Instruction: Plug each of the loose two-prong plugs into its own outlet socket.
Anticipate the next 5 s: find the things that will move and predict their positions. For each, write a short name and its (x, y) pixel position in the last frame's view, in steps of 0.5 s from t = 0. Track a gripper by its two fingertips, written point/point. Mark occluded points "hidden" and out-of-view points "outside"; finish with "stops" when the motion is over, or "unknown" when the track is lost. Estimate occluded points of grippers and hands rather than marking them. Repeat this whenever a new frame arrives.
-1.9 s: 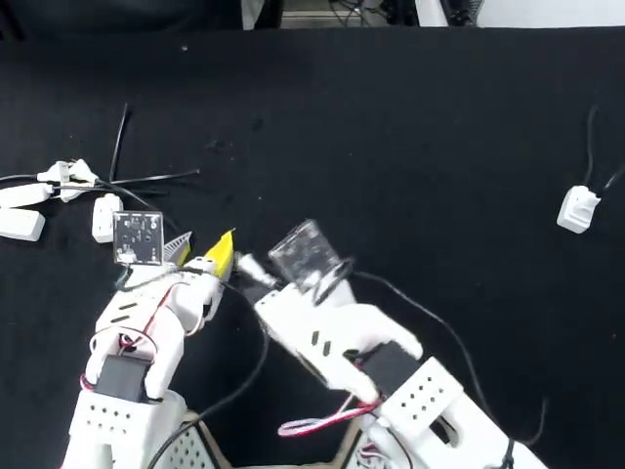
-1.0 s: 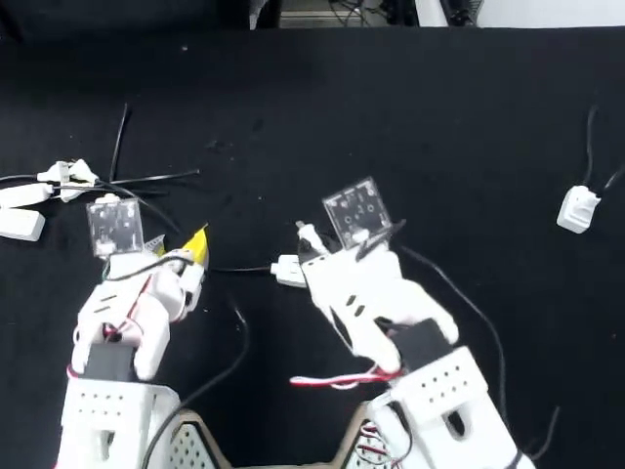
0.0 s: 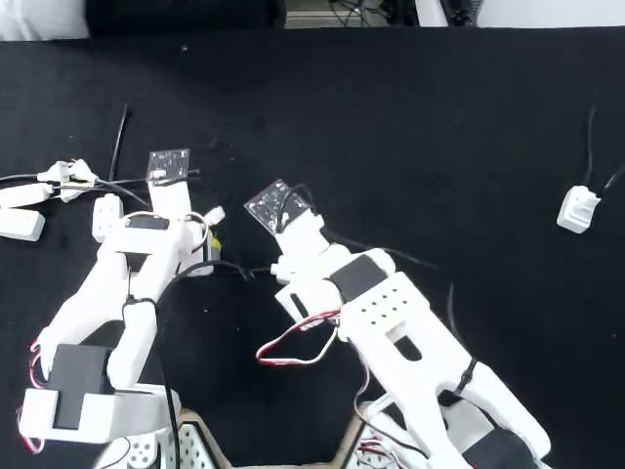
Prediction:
white two-prong plug with black cord: hidden hidden hidden (309, 256) (315, 248) (325, 240) (331, 243) (333, 248) (329, 249) (324, 252) (321, 255)
left gripper: (176, 269)/(215, 262) (172, 287)/(211, 286) (171, 290)/(207, 292) (162, 287)/(195, 287) stops
right gripper: (300, 274)/(315, 262) (304, 267)/(321, 257) (306, 262)/(324, 252) (303, 260)/(320, 252) (308, 252)/(324, 245) (317, 244)/(334, 237) (323, 246)/(339, 239) (325, 250)/(342, 243) (322, 251)/(338, 244) (316, 254)/(333, 247) (314, 257)/(330, 250)

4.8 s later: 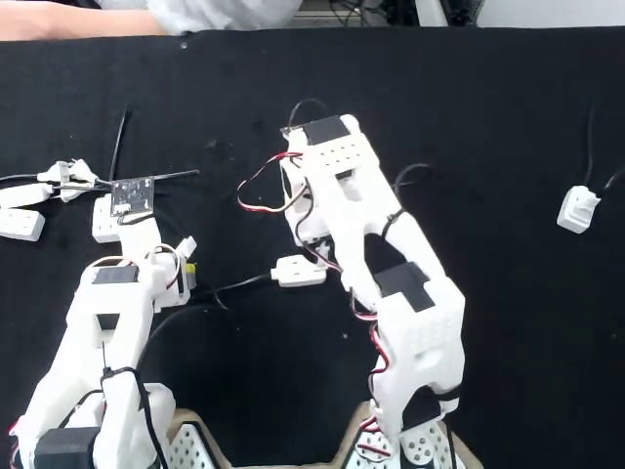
white outlet socket with black cord: (299, 271) (297, 273) (295, 276) (294, 281) (295, 289) hidden hidden (512, 200) (523, 192) hidden (525, 197)
left gripper: (158, 287)/(191, 286) (158, 287)/(191, 286) (158, 287)/(191, 286) (144, 288)/(175, 283) (119, 288)/(148, 277) (109, 288)/(138, 275) stops
right gripper: (315, 256)/(332, 249) (311, 260)/(328, 252) (307, 263)/(323, 255) (303, 273)/(317, 262) (299, 286)/(309, 272) (355, 271)/(366, 260) (450, 236)/(466, 233) (503, 205)/(521, 210) (520, 191)/(537, 199) (515, 190)/(547, 200) (542, 140)/(579, 152)

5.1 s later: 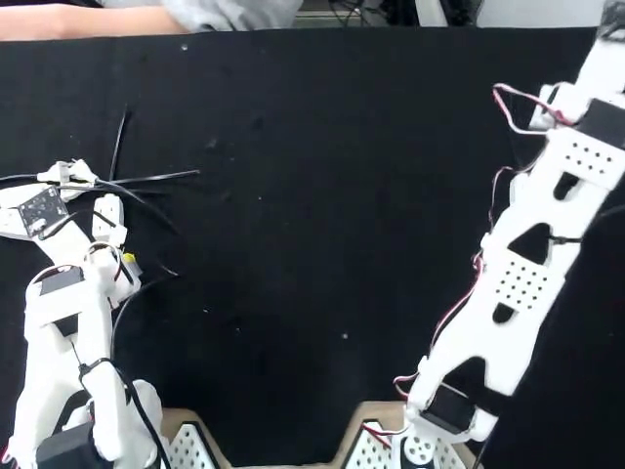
left gripper: (109, 288)/(138, 275) (109, 288)/(138, 275) (109, 288)/(138, 275) (100, 281)/(129, 267) (54, 245)/(81, 231) (11, 226)/(36, 202) (8, 234)/(28, 210) (4, 242)/(20, 220) (3, 256)/(15, 235) (1, 270)/(10, 251) (54, 278)/(69, 263)
right gripper: (549, 127)/(586, 140) (578, 59)/(617, 74) (453, 143)/(487, 145) (347, 218)/(375, 210) (322, 250)/(346, 239) (322, 250)/(346, 239) (322, 250)/(346, 239) (322, 250)/(346, 239) (322, 250)/(346, 239) (322, 250)/(346, 239) (337, 248)/(361, 239)

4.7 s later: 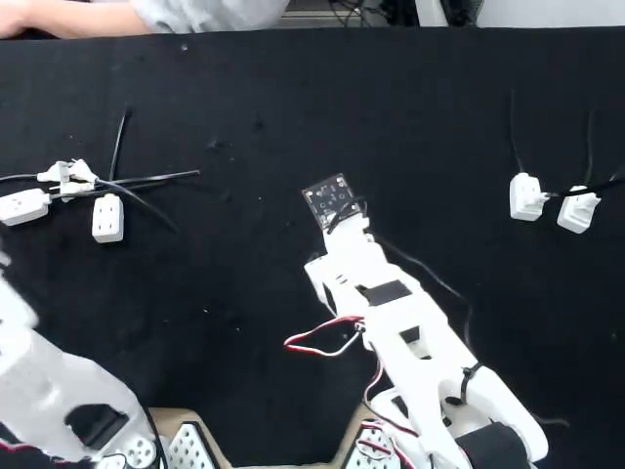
white outlet socket with black cord: hidden hidden (215, 284) (215, 284) (247, 284) (254, 284) (253, 284) (250, 287) stops
left gripper: (0, 276)/(8, 257) (90, 280)/(110, 268) (180, 284)/(213, 278) (158, 286)/(191, 281) (208, 295)/(228, 293) (220, 243)/(235, 241) (223, 232)/(239, 229) (194, 256)/(210, 252) (169, 250)/(184, 245) (182, 261)/(198, 256) (166, 286)/(182, 284)
right gripper: (322, 250)/(346, 239) (348, 246)/(372, 239) (373, 242)/(398, 238) (378, 241)/(403, 238) stops

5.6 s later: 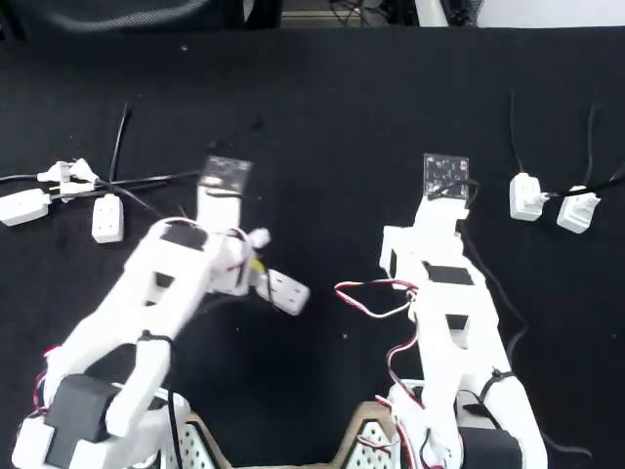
white outlet socket with black cord: (282, 290) (290, 294) (284, 300) (267, 324) (260, 338) (260, 338) (269, 315) (271, 269) (269, 248) stops
left gripper: (241, 281)/(257, 283) (219, 256)/(237, 253) (178, 269)/(210, 258) (145, 293)/(188, 282) (136, 294)/(180, 291) (179, 325)/(206, 329) (229, 328)/(243, 332) (225, 275)/(239, 275) (154, 225)/(169, 221) (89, 197)/(106, 190) (76, 188)/(95, 178)

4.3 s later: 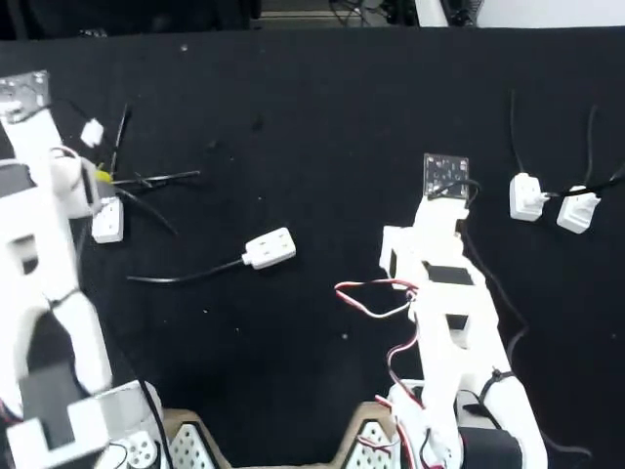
white two-prong plug with black cord: hidden hidden hidden hidden hidden (38, 191) (38, 192) (35, 195) (31, 186) (27, 175) (23, 164)
white two-prong plug with black cord: hidden hidden hidden (81, 175) (74, 184) stops
left gripper: (94, 200)/(110, 194) (81, 192)/(100, 183) (68, 183)/(89, 171) (53, 180)/(76, 166) (30, 195)/(50, 179) (22, 201)/(40, 180) (32, 201)/(52, 179) (30, 203)/(42, 185) (27, 194)/(38, 179) (25, 183)/(35, 171) (22, 172)/(32, 162)

